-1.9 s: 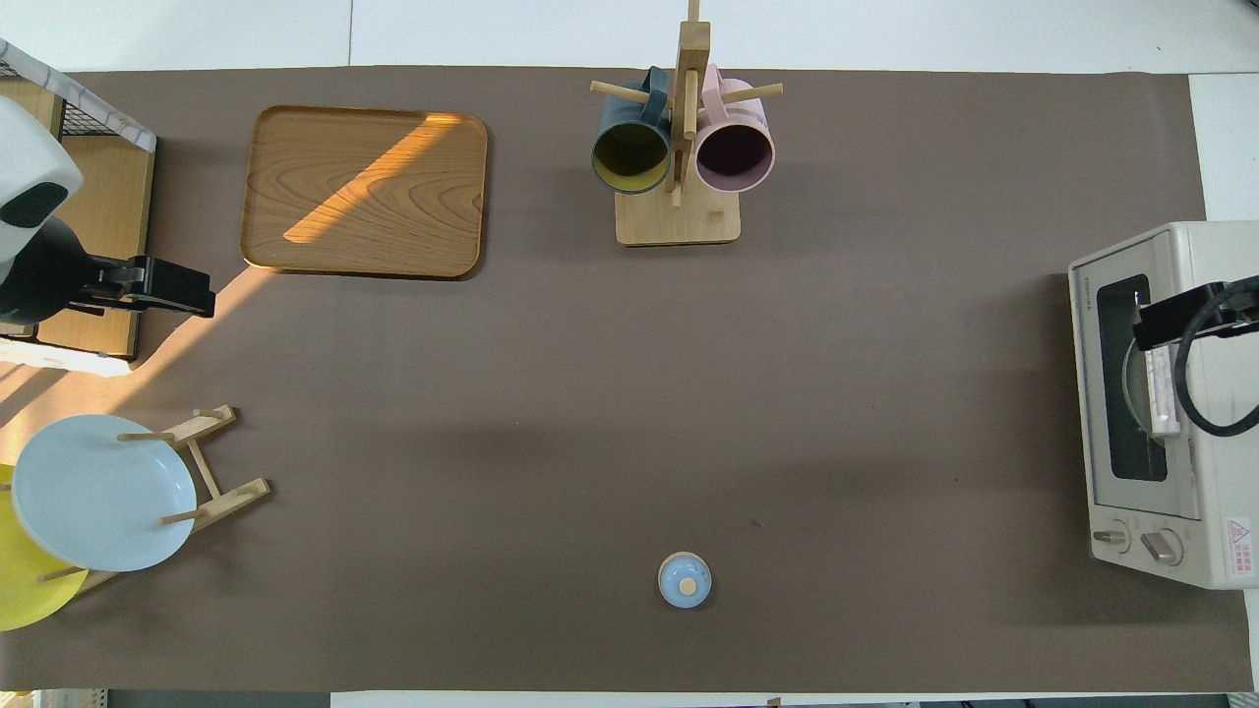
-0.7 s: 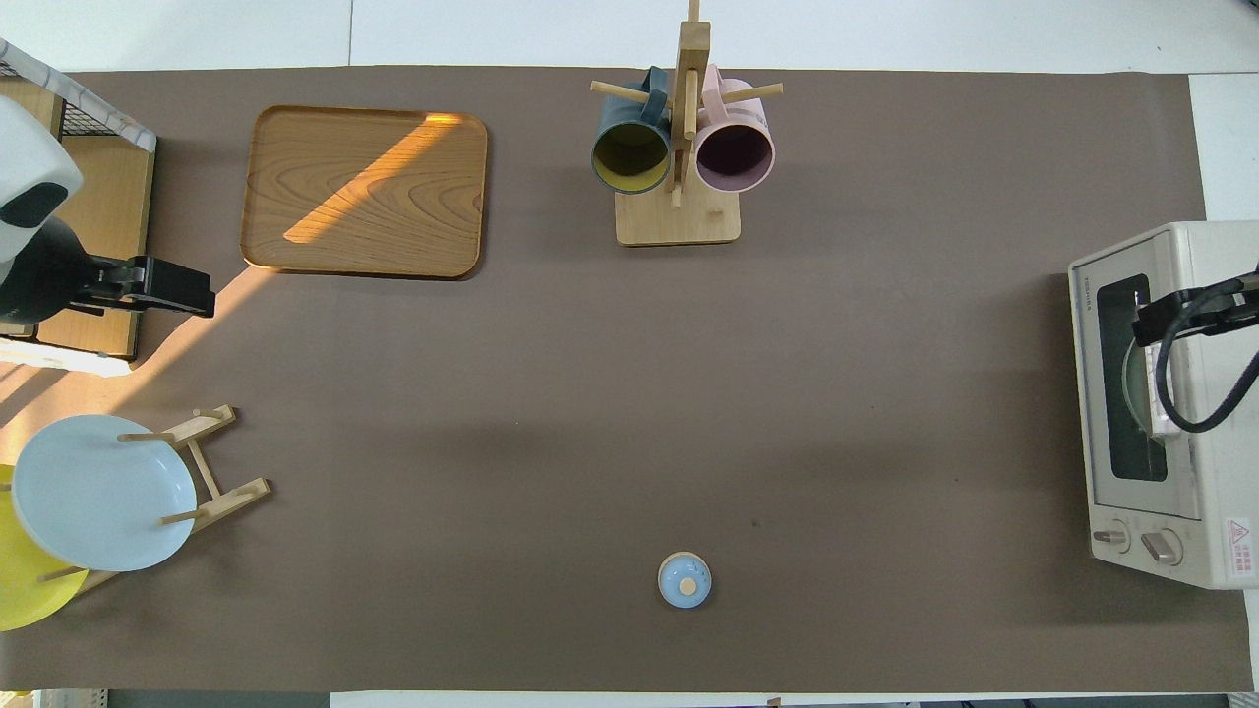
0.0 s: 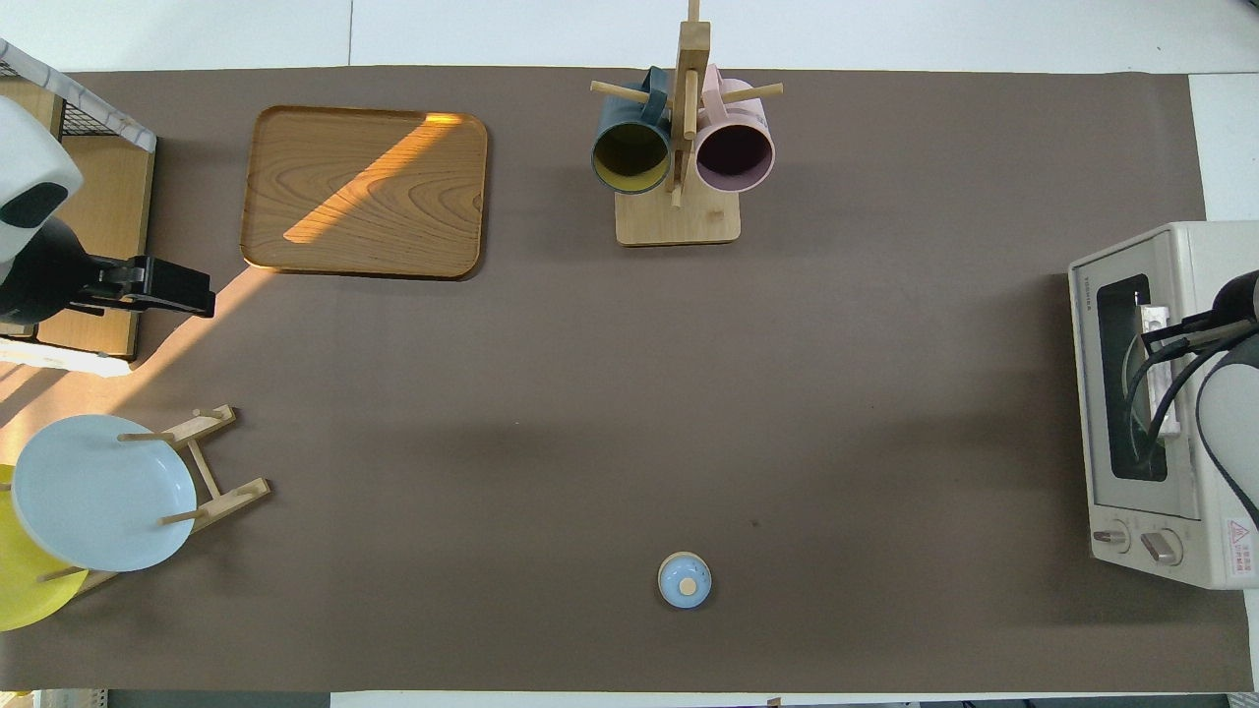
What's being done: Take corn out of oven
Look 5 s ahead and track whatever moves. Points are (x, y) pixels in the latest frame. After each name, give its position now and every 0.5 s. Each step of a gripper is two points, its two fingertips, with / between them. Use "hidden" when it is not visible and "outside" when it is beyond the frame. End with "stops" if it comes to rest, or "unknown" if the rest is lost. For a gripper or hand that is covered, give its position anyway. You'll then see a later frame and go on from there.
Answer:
toaster oven door with glass window: (1133, 374) (1133, 374) (1131, 374) (1115, 376) (1065, 380) (1033, 384) (1020, 385) stops
pale green plate: (1194, 385) (1194, 385) (1194, 385) hidden hidden hidden hidden hidden (1119, 380) stops
robot's right gripper: (1165, 342)/(1164, 342) (1173, 343)/(1173, 344) (1163, 347)/(1162, 347) (1128, 348)/(1127, 348) (1023, 352)/(1023, 353) (955, 361)/(955, 361) (949, 363)/(948, 363) (938, 362)/(937, 362) (1005, 365)/(993, 367) (1051, 383)/(1017, 386) (1069, 386)/(1037, 392)

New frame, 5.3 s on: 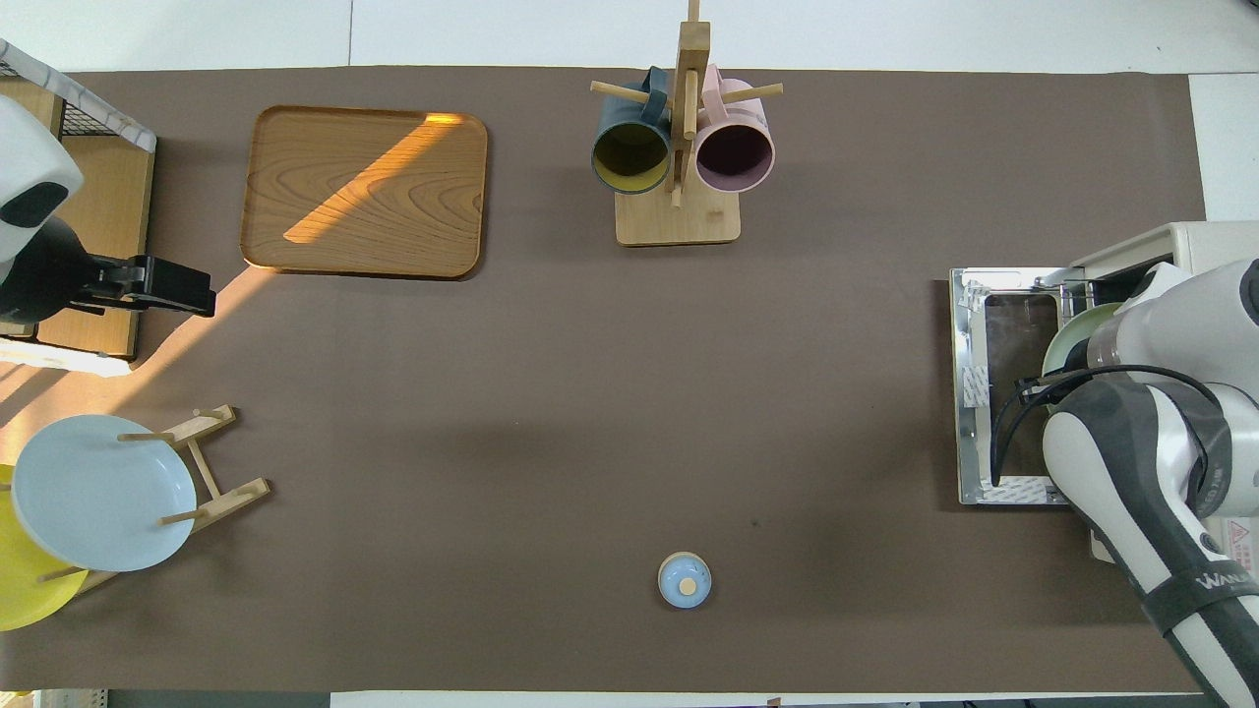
toaster oven door with glass window: (1017, 385) (1017, 385) (1017, 385) (1017, 385) (1017, 385) (1017, 385) (1017, 385) (1017, 385) (1024, 384) (1086, 377) (1130, 374)
pale green plate: (1117, 378) (1086, 366) hidden (753, 380) hidden hidden (734, 387) stops
robot's left gripper: (202, 300)/(98, 300) (202, 298)/(97, 298) (203, 297)/(99, 297) (219, 286)/(114, 283) (251, 285)/(149, 278) (336, 290)/(241, 276) (541, 320)/(460, 294) (662, 362)/(591, 329) (753, 398)/(687, 366) (763, 383)/(697, 354) (767, 398)/(704, 370)
robot's right gripper: (1056, 392)/(1027, 398) (1009, 389)/(1007, 390) (835, 380)/(833, 380) (684, 392)/(682, 393) (683, 366)/(669, 366) (790, 339)/(789, 339) (903, 375)/(902, 375) (932, 392)/(931, 392) (955, 390)/(954, 390) (1078, 381)/(1077, 382) (1170, 387)/(1137, 393)

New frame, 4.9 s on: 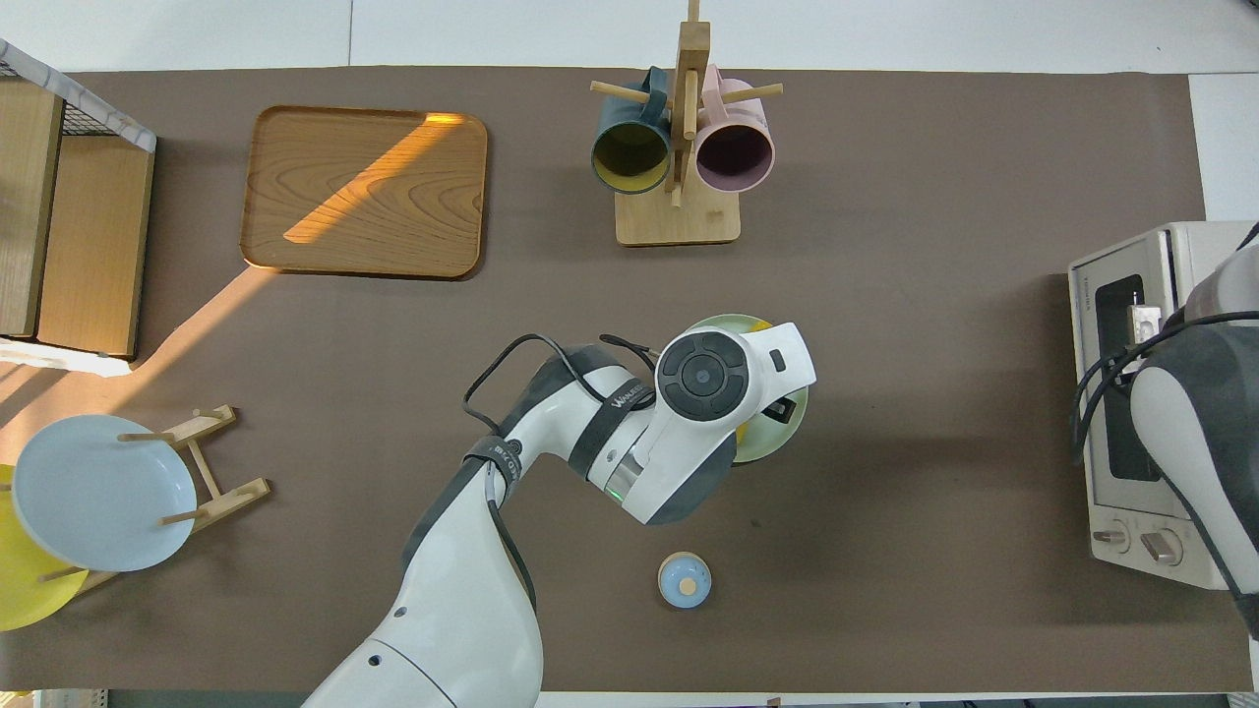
yellow corn cob: (738, 389) (729, 385) (714, 376) (593, 300) (456, 211) (377, 164) stops
robot's left gripper: (767, 398)/(703, 370) (755, 386)/(703, 364) (739, 370)/(701, 357) (622, 289)/(580, 284) (456, 190)/(415, 192) (385, 152)/(347, 151) (392, 159)/(355, 157) (390, 159)/(353, 157) (394, 159)/(343, 154) (391, 148)/(323, 141) (317, 132)/(234, 129)
robot's right gripper: (1153, 383)/(1133, 386) outside/(1160, 396) (1236, 354)/(1129, 374) (1205, 320)/(1098, 343) (1183, 331)/(1077, 354) (1198, 336)/(1091, 357) (1199, 336)/(1093, 357) (1240, 338)/(1131, 353) stops

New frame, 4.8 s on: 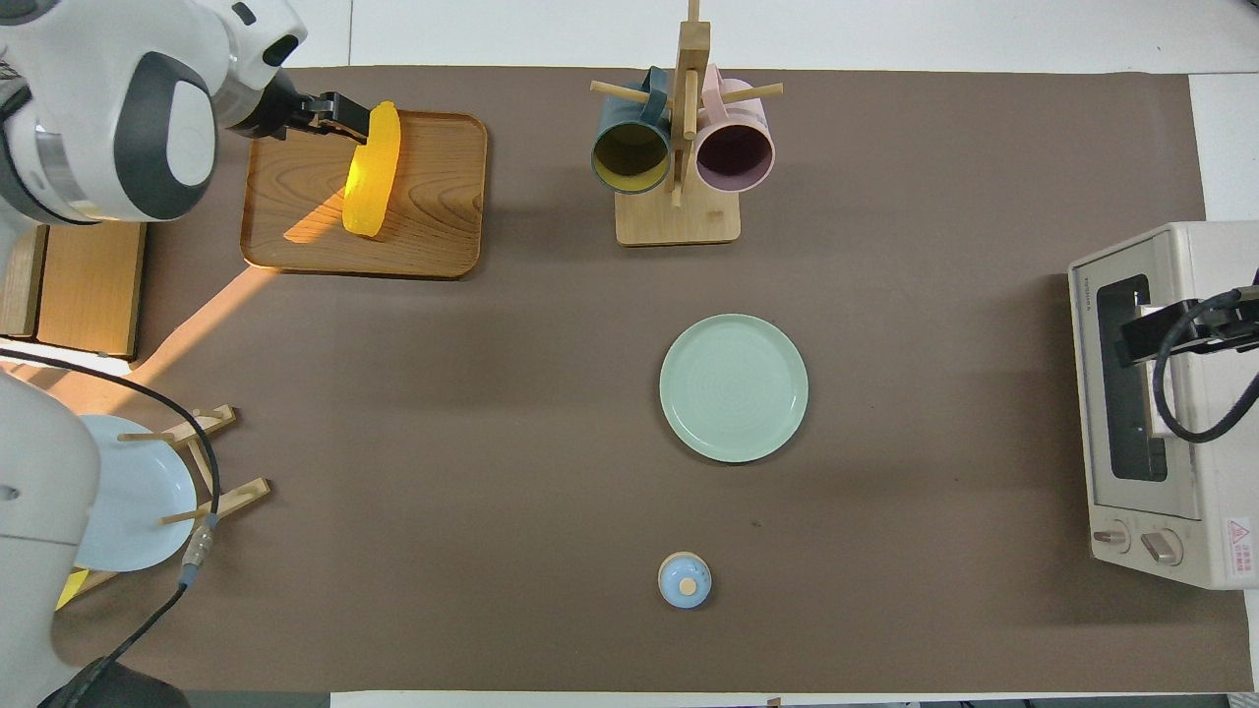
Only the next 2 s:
robot's left gripper: (356, 131)/(281, 127) (262, 159)/(167, 160) (192, 257)/(83, 262) (212, 342)/(108, 349) (217, 335)/(110, 339)

